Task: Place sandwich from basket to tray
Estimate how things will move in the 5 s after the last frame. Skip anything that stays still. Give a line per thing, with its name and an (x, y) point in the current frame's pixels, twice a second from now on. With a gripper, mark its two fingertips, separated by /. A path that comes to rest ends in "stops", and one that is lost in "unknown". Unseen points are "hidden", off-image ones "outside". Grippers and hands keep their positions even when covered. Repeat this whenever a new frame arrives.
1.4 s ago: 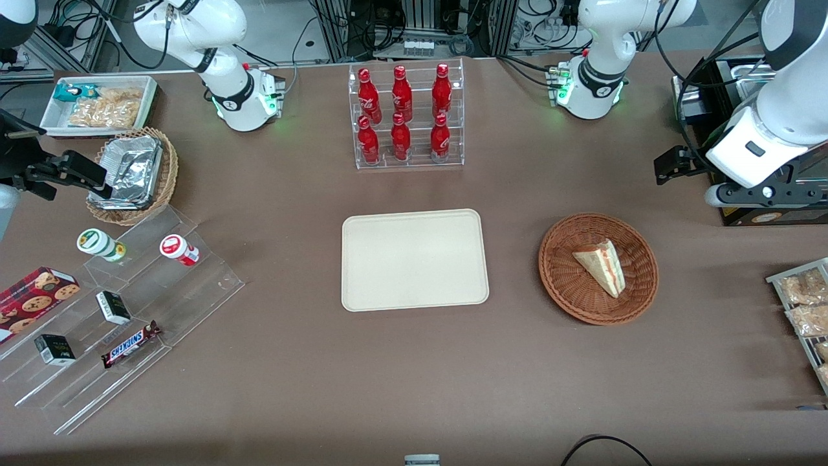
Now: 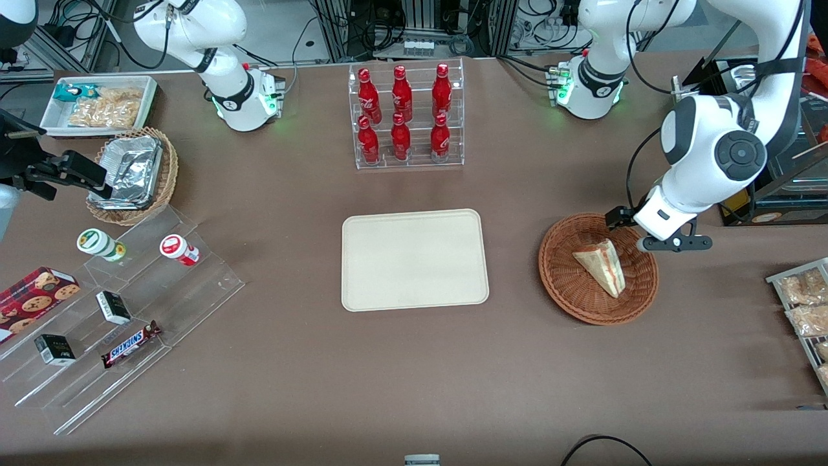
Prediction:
wedge sandwich: (602, 267) (602, 267) (602, 267) (602, 267) (602, 267) (593, 268) (546, 267) (486, 267) (446, 268) (432, 268) (418, 268)
gripper: (613, 226)/(652, 226) (609, 249)/(639, 231) (601, 260)/(624, 237) (593, 266)/(615, 242) (594, 262)/(605, 250) (590, 252)/(597, 249) (547, 243)/(553, 243) (483, 241)/(489, 240) (428, 245)/(434, 244) (413, 245)/(419, 243) (400, 249)/(429, 242)

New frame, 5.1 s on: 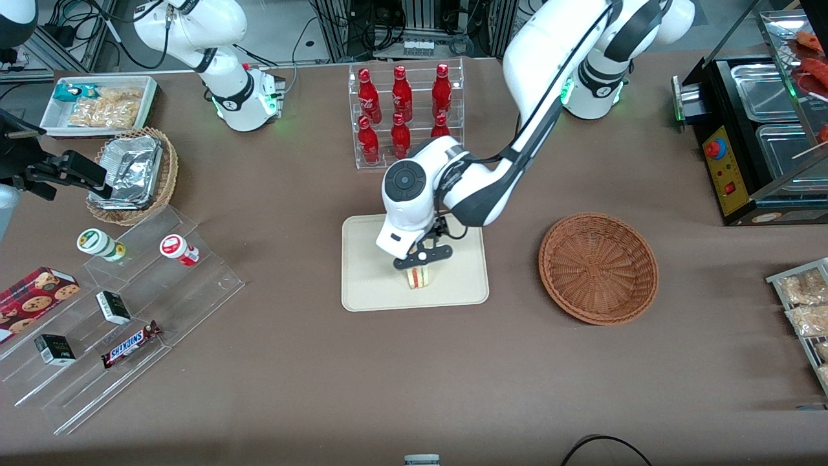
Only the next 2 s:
gripper: (402, 249)/(434, 240) (454, 252)/(491, 240) (537, 259)/(576, 247) (591, 239)/(635, 232) (629, 203)/(677, 200)

